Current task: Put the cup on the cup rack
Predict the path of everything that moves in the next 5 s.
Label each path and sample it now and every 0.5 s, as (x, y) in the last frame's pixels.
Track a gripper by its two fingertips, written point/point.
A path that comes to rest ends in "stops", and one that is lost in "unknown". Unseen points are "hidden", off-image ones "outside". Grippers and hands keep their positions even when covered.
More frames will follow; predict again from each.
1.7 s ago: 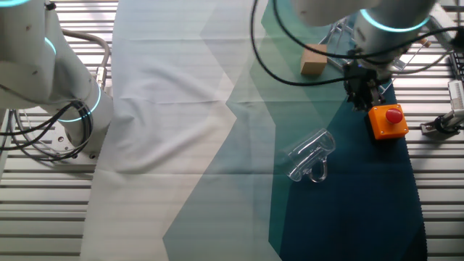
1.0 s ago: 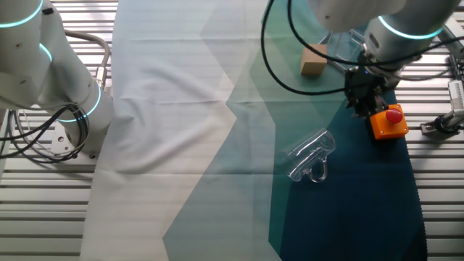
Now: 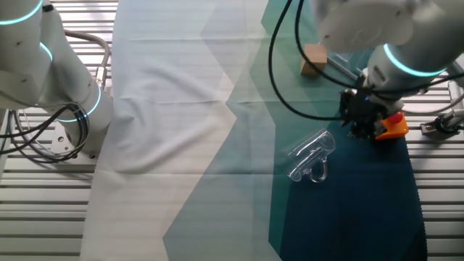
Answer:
gripper: (344, 129)/(349, 136) (339, 136)/(344, 142) (330, 143)/(335, 150) (329, 145)/(335, 151) (328, 143)/(335, 152) (327, 131)/(341, 151) (328, 126)/(342, 146) (325, 121)/(343, 147) stops

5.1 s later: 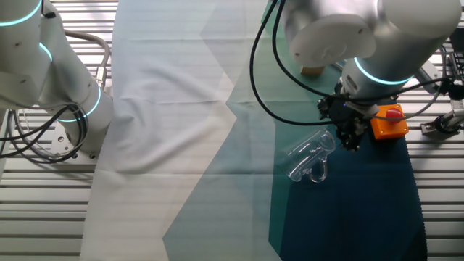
gripper: (325, 120)/(343, 146) (323, 121)/(343, 145) (324, 121)/(343, 145) (327, 121)/(345, 146) (331, 120)/(349, 145) (332, 122)/(349, 147) (326, 126)/(344, 151) (326, 126)/(343, 152) (322, 127)/(339, 152) (319, 127)/(337, 152) (316, 128)/(334, 152)

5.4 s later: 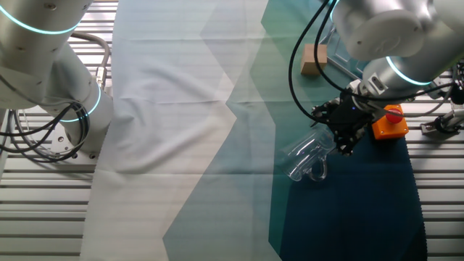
clear cup with handle: (308, 156) (307, 155) (306, 154) (305, 154) (305, 153) (305, 153) (304, 153) (304, 153) (310, 144) (312, 140) (315, 135)
gripper: (315, 129)/(333, 153) (313, 129)/(331, 153) (314, 130)/(330, 153) (314, 130)/(329, 153) (314, 130)/(329, 153) (314, 130)/(329, 152) (314, 130)/(329, 153) (314, 130)/(329, 152) (321, 119)/(337, 143) (322, 118)/(337, 141) (324, 113)/(339, 136)

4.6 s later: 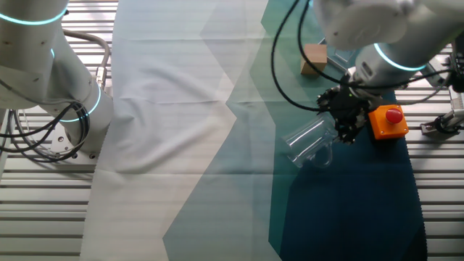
clear cup with handle: (312, 140) (316, 133) (322, 128) (328, 121) (333, 118) (337, 115) (341, 111) (346, 107) stops
gripper: (322, 118)/(337, 141) (324, 113)/(339, 136) (336, 102)/(351, 126) (340, 96)/(355, 119) (345, 91)/(360, 115) (350, 86)/(364, 111) (354, 83)/(368, 107) (362, 78)/(376, 102) stops

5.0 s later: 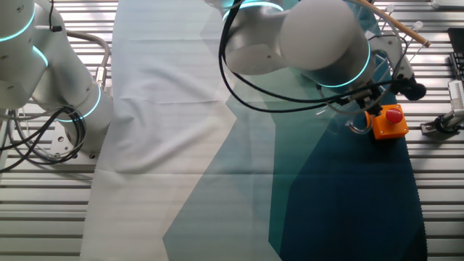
gripper: (362, 79)/(374, 105) (360, 82)/(372, 108) (358, 82)/(370, 109) (358, 83)/(370, 109) (358, 84)/(371, 110) (357, 84)/(370, 110) (356, 84)/(370, 110) (356, 84)/(370, 112) (356, 84)/(370, 112) (359, 87)/(375, 114) (358, 88)/(371, 116)

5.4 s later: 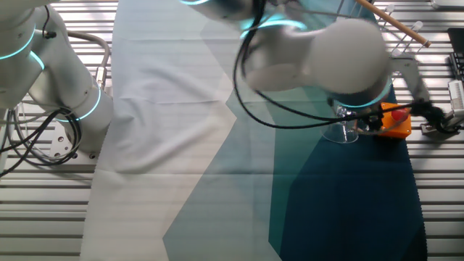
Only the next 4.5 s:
clear cup with handle: (346, 117) (346, 117) (346, 117) (346, 117) (346, 117) (344, 116) (339, 116) (332, 114) (326, 112) (326, 112)
gripper: (359, 91)/(372, 120) (359, 92)/(371, 121) (354, 95)/(366, 124) (355, 94)/(366, 122) (356, 93)/(367, 121) (352, 95)/(362, 123) (346, 93)/(355, 121) (338, 94)/(346, 119) (336, 93)/(341, 115) (335, 94)/(342, 115)

